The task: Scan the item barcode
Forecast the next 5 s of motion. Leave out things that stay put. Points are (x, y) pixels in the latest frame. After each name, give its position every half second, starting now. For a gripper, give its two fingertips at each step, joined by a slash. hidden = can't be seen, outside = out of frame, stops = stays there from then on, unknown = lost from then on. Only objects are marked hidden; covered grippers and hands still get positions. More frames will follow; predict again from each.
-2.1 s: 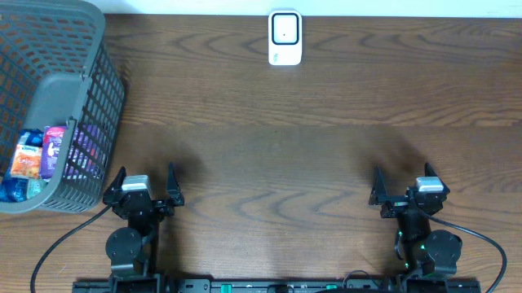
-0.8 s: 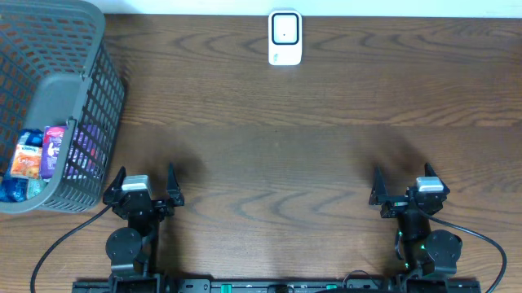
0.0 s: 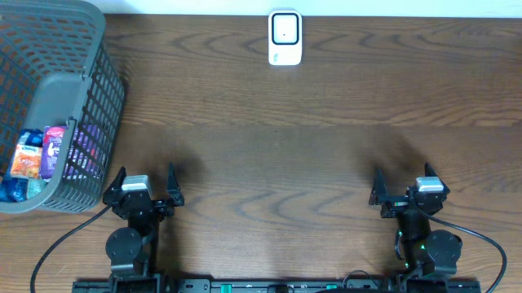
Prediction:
robot's left gripper: (124, 170)/(168, 165) (124, 170)/(168, 165) (136, 167)/(177, 164) (159, 153)/(193, 165) (140, 116)/(183, 122) (96, 58)/(146, 53) outside/(18, 73) outside/(15, 86) (32, 149)/(54, 118) (60, 149)/(78, 125) (66, 150)/(75, 138)

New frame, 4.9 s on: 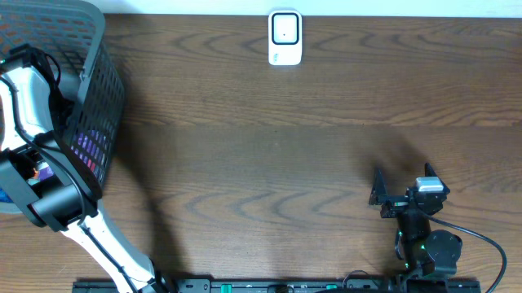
purple pad package: (72, 155) (71, 156) (60, 143) (37, 104) (100, 57) (237, 76) (282, 95) (301, 109) (316, 121) stops
small orange tissue pack: (26, 161) (26, 164) (36, 162) (59, 153) hidden (64, 151) hidden hidden hidden hidden hidden
robot's left gripper: (65, 150)/(75, 137) (67, 161)/(84, 142) (71, 148)/(72, 147) (19, 86)/(20, 84) (82, 41)/(83, 40) (259, 65)/(261, 65) (307, 104)/(322, 109) (280, 82)/(310, 88) (61, 39)/(100, 22) (9, 116)/(36, 96) (45, 143)/(70, 128)

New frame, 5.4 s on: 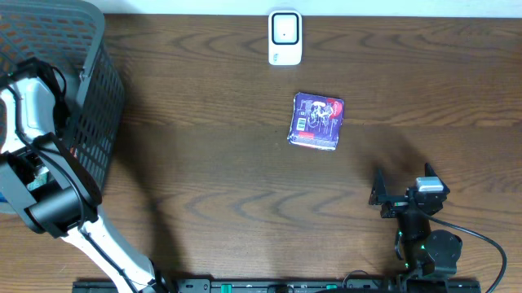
small orange tissue pack: (64, 151) (62, 151) hidden (88, 39) (177, 62) (255, 103) (280, 123) (288, 125) stops
robot's left gripper: (62, 160)/(87, 148) (66, 154)/(79, 149) (69, 144)/(71, 143) (28, 62)/(29, 60) (204, 64)/(205, 63) (259, 109)/(260, 109) (286, 126)/(293, 124) (285, 123)/(303, 119) (240, 76)/(242, 75) (285, 116)/(287, 116) (301, 115)/(302, 115)

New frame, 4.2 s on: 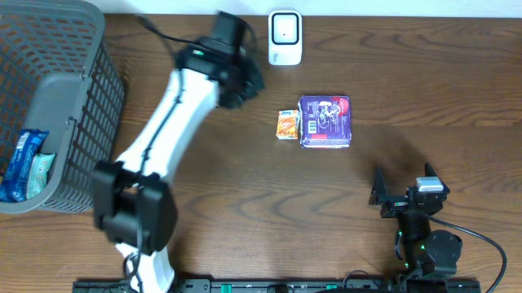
robot's left gripper: (254, 93)/(256, 93) (291, 118)/(293, 118) (299, 116)/(301, 116) (301, 118)/(302, 118) (304, 120)/(306, 120) (224, 50)/(245, 44) (19, 62)/(48, 37) outside/(20, 136) (13, 173)/(37, 160) (12, 170)/(43, 155) (24, 165)/(38, 157)

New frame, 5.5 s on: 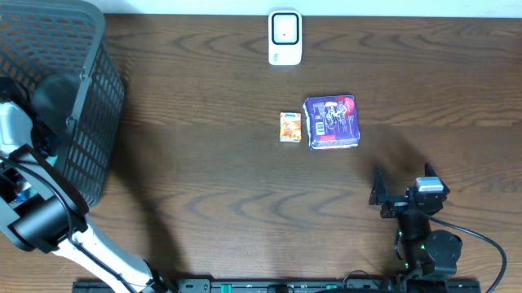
blue cookie packet: (29, 165) (48, 153) (71, 144) (73, 142) (61, 123) (33, 57) (72, 31) (208, 49) (250, 95) (264, 119) (268, 124)
robot's left gripper: (36, 163)/(37, 162) (57, 113)/(59, 112) (62, 131)/(85, 119) (84, 140)/(101, 133) (80, 125)/(82, 124) outside (83, 27)/(84, 26) (204, 44)/(206, 44) (245, 89)/(247, 89) (256, 120)/(262, 119) (262, 126)/(268, 125)

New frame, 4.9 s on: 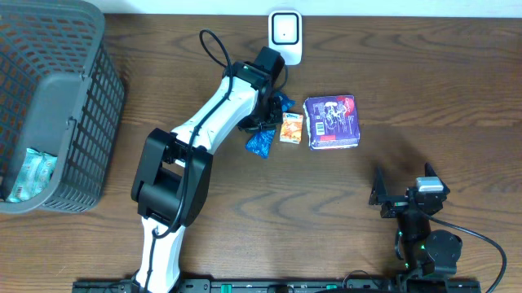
teal wipes packet: (33, 175) (33, 175) (33, 175) (33, 175) (33, 175) hidden hidden (49, 167) (124, 150) (200, 132) (245, 121)
robot's left gripper: (262, 128)/(268, 127) (173, 47)/(196, 39) outside outside/(41, 144) (18, 171)/(52, 159) (30, 173)/(62, 163) (41, 171)/(52, 167) (27, 138)/(29, 137) (21, 57)/(22, 56) (209, 58)/(211, 58) (226, 86)/(231, 86)

